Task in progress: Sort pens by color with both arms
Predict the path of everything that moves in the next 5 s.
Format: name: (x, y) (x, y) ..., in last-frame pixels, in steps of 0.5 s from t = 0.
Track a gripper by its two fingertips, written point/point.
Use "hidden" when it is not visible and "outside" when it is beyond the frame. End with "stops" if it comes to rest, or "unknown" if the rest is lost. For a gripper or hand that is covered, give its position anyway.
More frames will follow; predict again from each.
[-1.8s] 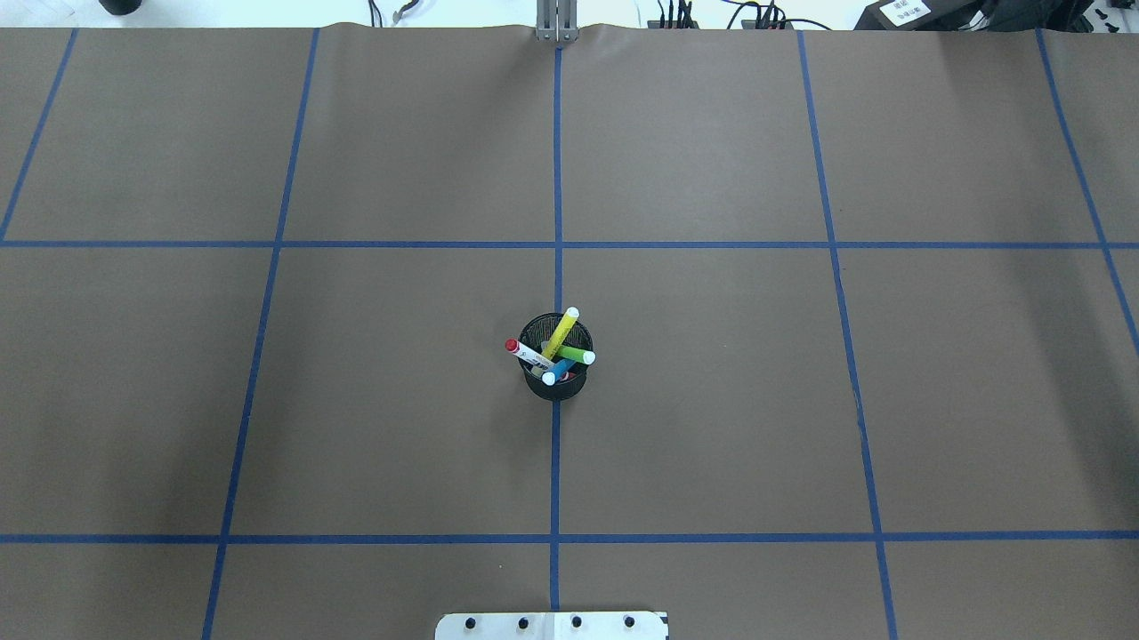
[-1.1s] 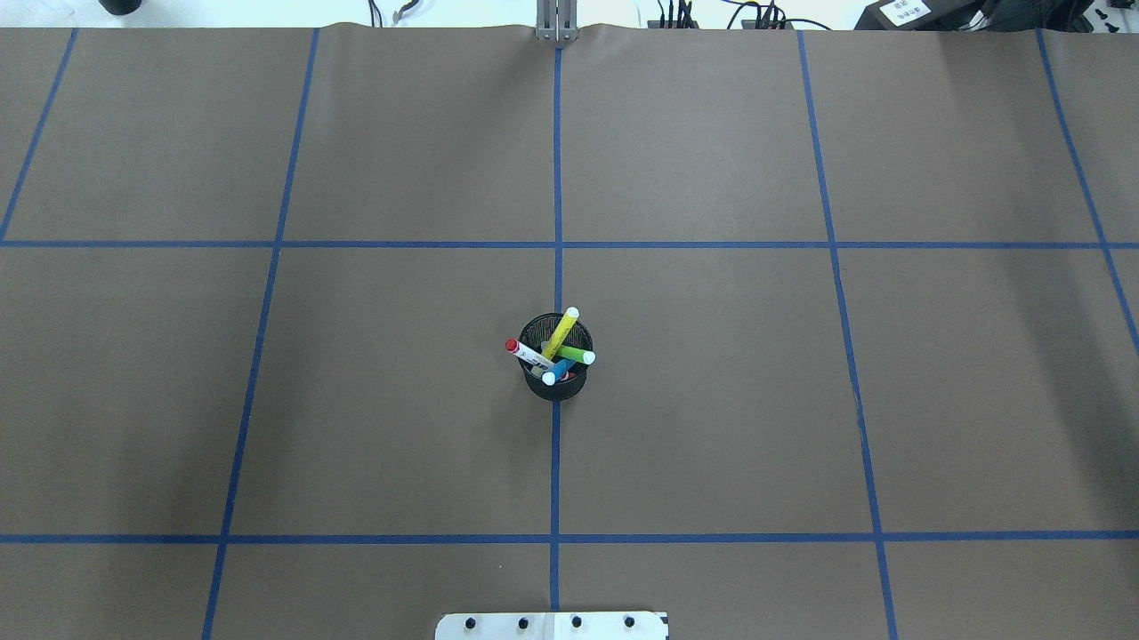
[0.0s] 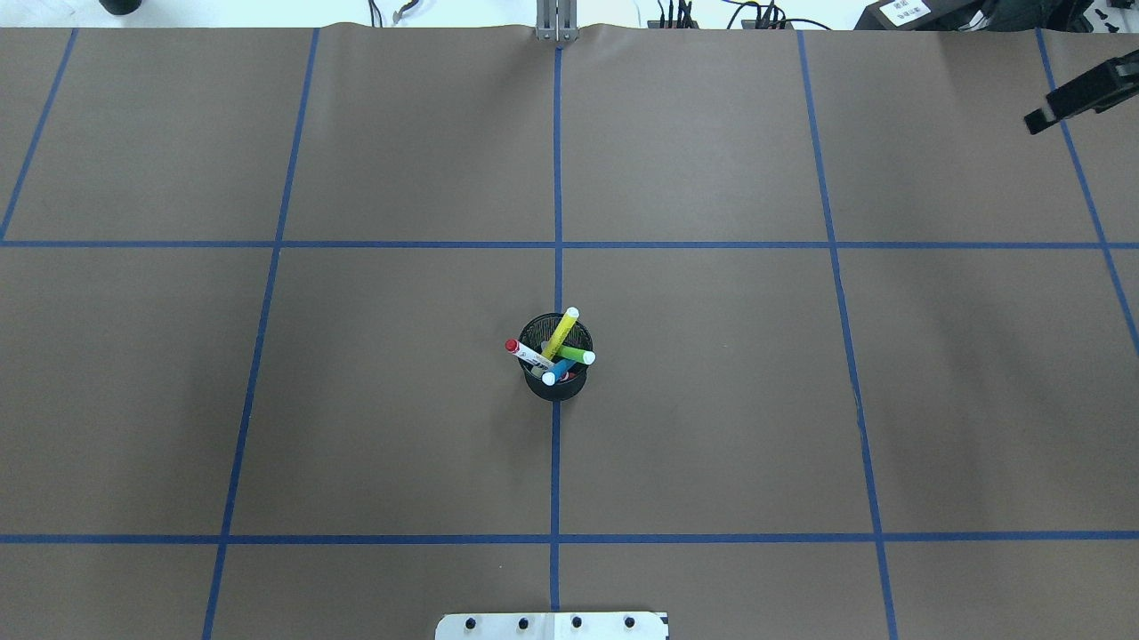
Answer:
robot's left gripper: outside outside outside outside/(16, 133) stops
robot's right gripper: (1026, 128)/(1085, 108) (850, 122)/(915, 118) (717, 161)/(790, 169) (616, 237)/(693, 244) (560, 310)/(637, 319) (550, 359)/(589, 364) (535, 370)/(581, 375) (535, 371)/(575, 375) (537, 376)/(571, 380) (542, 380)/(564, 382) (548, 370)/(562, 371)

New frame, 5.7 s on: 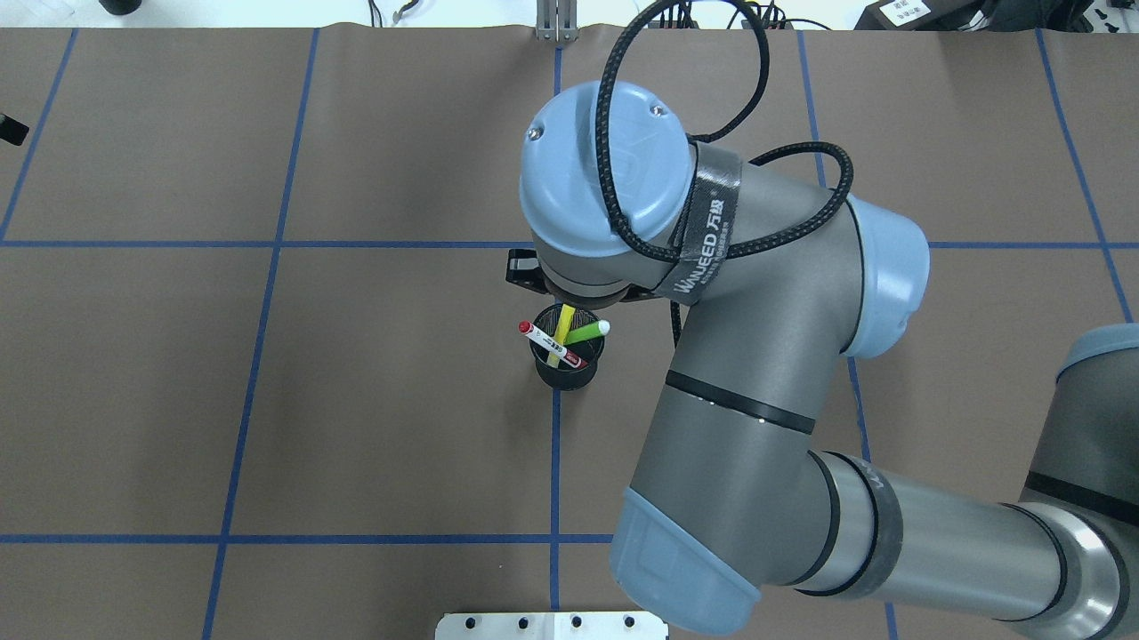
blue pen: hidden hidden hidden (639, 123) (640, 161) stops
robot's left gripper: outside/(19, 136) outside/(21, 136) outside/(28, 138) outside/(39, 138) outside/(40, 138) outside/(41, 136) (29, 102)/(89, 110) (216, 158)/(282, 150) (367, 246)/(437, 240) (468, 294)/(527, 288) (506, 310)/(543, 305)
robot's right gripper: (575, 294)/(592, 296) (580, 200)/(595, 201) (594, 137)/(607, 137) (632, 133)/(644, 133) (643, 165)/(654, 164) (622, 168)/(667, 166) (631, 140)/(692, 144) (691, 138)/(754, 142) (790, 155)/(857, 148) (829, 164)/(894, 154) (828, 164)/(894, 154)

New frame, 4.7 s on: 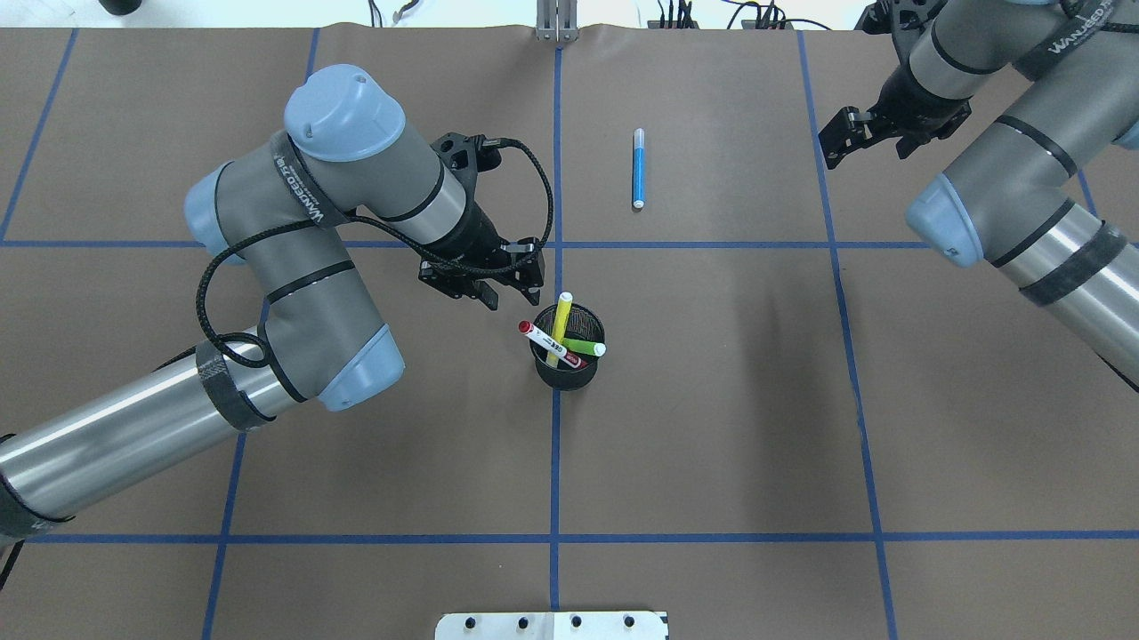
red and white marker: (552, 345) (552, 345) (552, 345) (558, 347) (563, 349) (556, 326) (542, 277) (544, 224) (559, 167) (584, 135) (593, 127)
robot's left gripper: (491, 301)/(537, 295) (515, 318)/(547, 314) (527, 333)/(551, 330) (530, 338)/(550, 335) (542, 337)/(556, 335) (522, 320)/(536, 317) (502, 268)/(515, 264) (507, 215)/(520, 210) (534, 151)/(545, 145) (579, 130)/(589, 123) (584, 128)/(592, 120)

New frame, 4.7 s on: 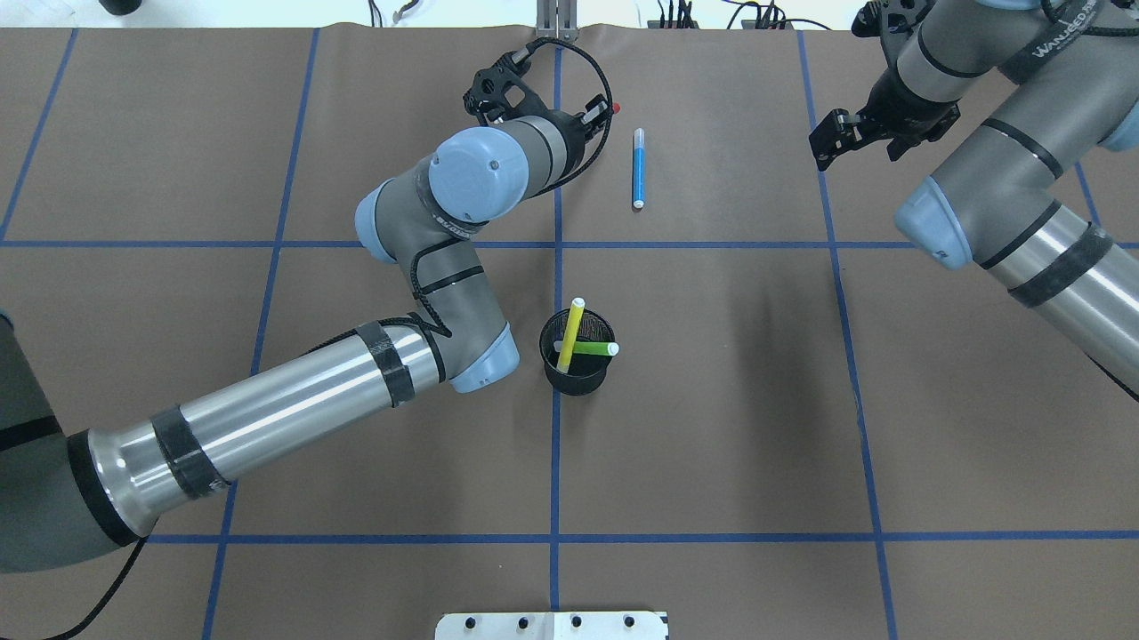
red and white marker: (596, 126) (592, 131) (602, 152) (625, 165) stops
robot's left gripper: (585, 130)/(594, 122) (583, 131)/(592, 122) (583, 144)/(594, 134) (578, 161)/(613, 129) (581, 163)/(636, 127) (520, 171)/(586, 146) (384, 165)/(459, 158) (292, 163)/(359, 168) (278, 164)/(343, 171) stops
robot's right gripper: (821, 165)/(886, 156) (819, 168)/(884, 159) (819, 170)/(884, 161) (818, 170)/(883, 161) (812, 164)/(878, 156) (778, 165)/(845, 163) (700, 209)/(769, 219) (614, 255)/(687, 269) (577, 314)/(648, 320) (577, 339)/(627, 334) (580, 343)/(619, 336)

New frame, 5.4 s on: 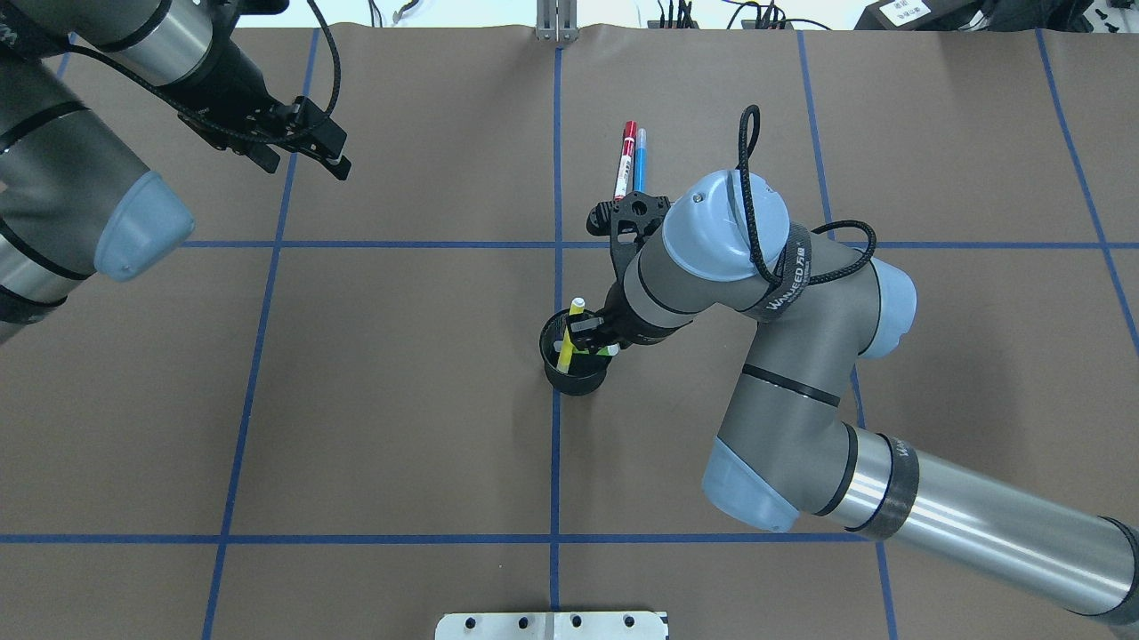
green pen: (587, 348) (586, 345) (582, 338) (582, 325) hidden hidden hidden (580, 132) (587, 148) (589, 160) (589, 160)
robot's right gripper: (589, 346)/(619, 341) (597, 347)/(617, 343) (592, 346)/(606, 344) (596, 329)/(611, 328) (598, 248)/(614, 249) (574, 137)/(589, 140) (567, 96)/(581, 100) (567, 118)/(579, 122) (575, 145)/(587, 148) (575, 147)/(601, 154) (574, 122)/(635, 137)

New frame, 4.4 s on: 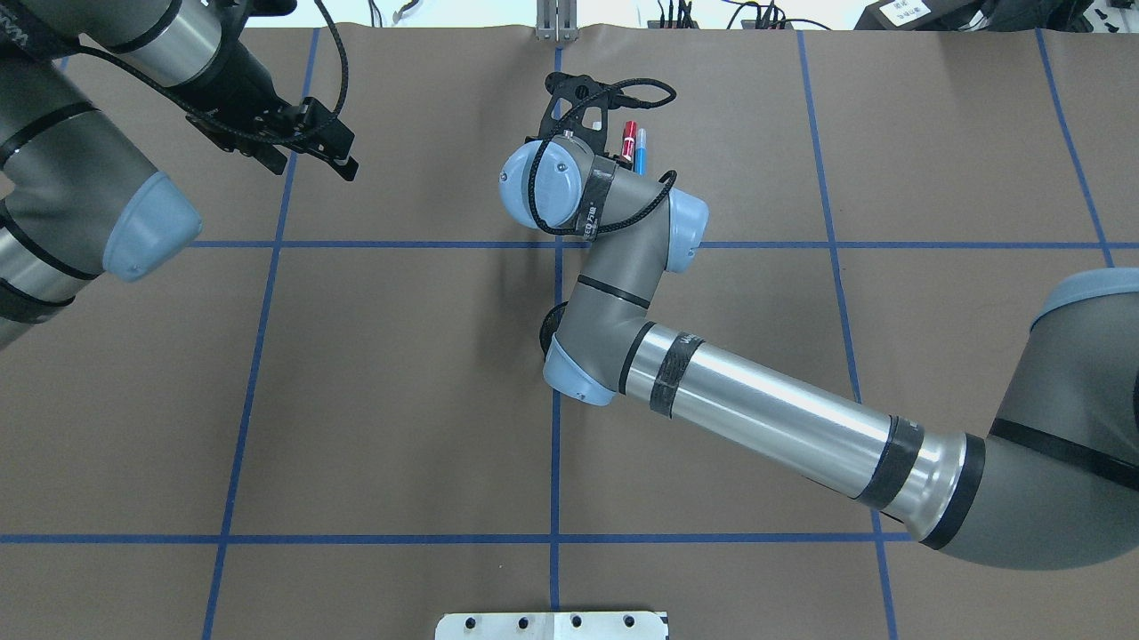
robot's left gripper: (286, 167)/(351, 173) (293, 165)/(360, 168) (361, 190)/(434, 180) (436, 229)/(513, 215) (519, 249)/(595, 237) (559, 297)/(627, 290) (567, 310)/(628, 306) (577, 317)/(613, 315) (584, 324)/(613, 322) (595, 324)/(607, 324) (585, 320)/(622, 318)
robot's right gripper: (575, 148)/(602, 155) (568, 124)/(628, 140) (647, 116)/(710, 125) (745, 114)/(806, 119) (814, 121)/(873, 124) (831, 128)/(890, 130) stops

